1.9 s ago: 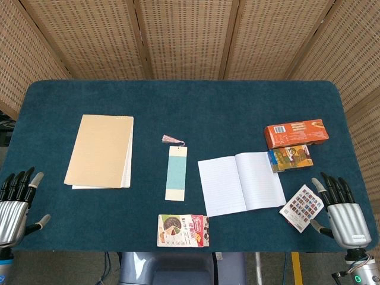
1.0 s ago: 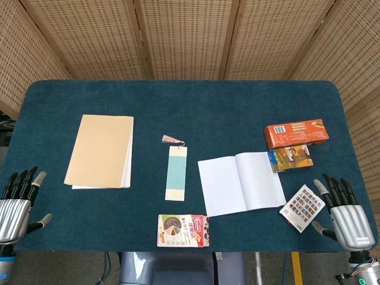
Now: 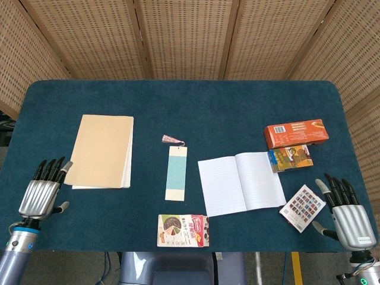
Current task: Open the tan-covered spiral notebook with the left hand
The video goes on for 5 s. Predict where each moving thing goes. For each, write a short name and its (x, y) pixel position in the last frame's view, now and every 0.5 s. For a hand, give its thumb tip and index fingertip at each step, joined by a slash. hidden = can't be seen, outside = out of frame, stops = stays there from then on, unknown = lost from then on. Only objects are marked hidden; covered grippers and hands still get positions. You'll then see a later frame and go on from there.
tan-covered spiral notebook: (101, 152) (101, 152) (101, 152) (101, 152) (101, 152) (101, 152) (102, 150) (103, 147) (105, 143) stops
left robot hand: (68, 203)/(71, 162) (75, 196)/(81, 157) (82, 190)/(89, 153) (84, 188)/(92, 152) (85, 188)/(93, 153) (88, 187)/(96, 154) (90, 185)/(97, 154) (92, 181)/(100, 154) (95, 176)/(104, 152) (97, 172)/(105, 148) (95, 170)/(103, 145)

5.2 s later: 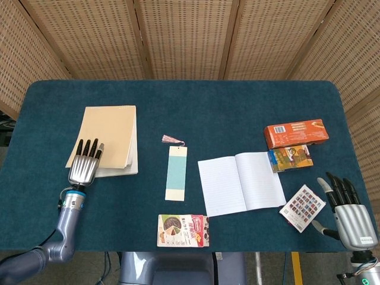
tan-covered spiral notebook: (105, 142) (104, 142) (103, 142) (103, 142) (100, 147) (93, 156) (89, 166) (86, 178) (87, 189) (86, 199) (85, 211)
left robot hand: (95, 169)/(103, 144) (92, 162)/(99, 137) (91, 158)/(96, 135) (91, 154)/(96, 141) (87, 158)/(91, 144) (80, 167)/(83, 154) (75, 178)/(78, 165) (72, 190)/(76, 177) (75, 206)/(80, 193) (74, 219)/(79, 206) (72, 233)/(78, 220)

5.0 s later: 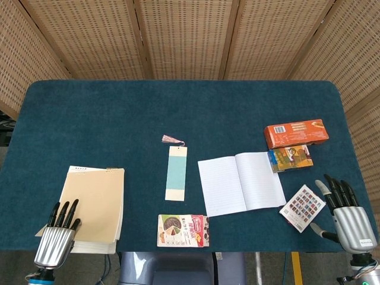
tan-covered spiral notebook: (85, 211) (85, 221) (83, 222) (83, 219) (84, 216) (84, 206) (85, 199) (86, 193) (87, 191) (86, 196) (86, 196)
left robot hand: (72, 233)/(78, 220) (71, 244)/(78, 231) (66, 235)/(73, 220) (70, 205)/(75, 191) (74, 179)/(78, 166) (74, 157)/(77, 143) (75, 142)/(78, 128) (77, 129)/(79, 116) (80, 126)/(82, 113) (79, 132)/(81, 119) (77, 134)/(78, 116)
right robot hand: (311, 224)/(316, 181) (311, 224)/(316, 181) (311, 224)/(316, 181) (312, 224)/(318, 181) (315, 223)/(322, 180) (316, 222)/(325, 179) (315, 221)/(322, 178) (313, 220)/(320, 176) stops

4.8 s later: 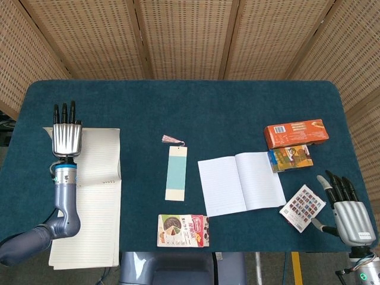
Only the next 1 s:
tan-covered spiral notebook: (85, 198) (88, 193) (90, 191)
left robot hand: (77, 134)/(79, 121) (77, 134)/(77, 109) (81, 148)/(77, 114)

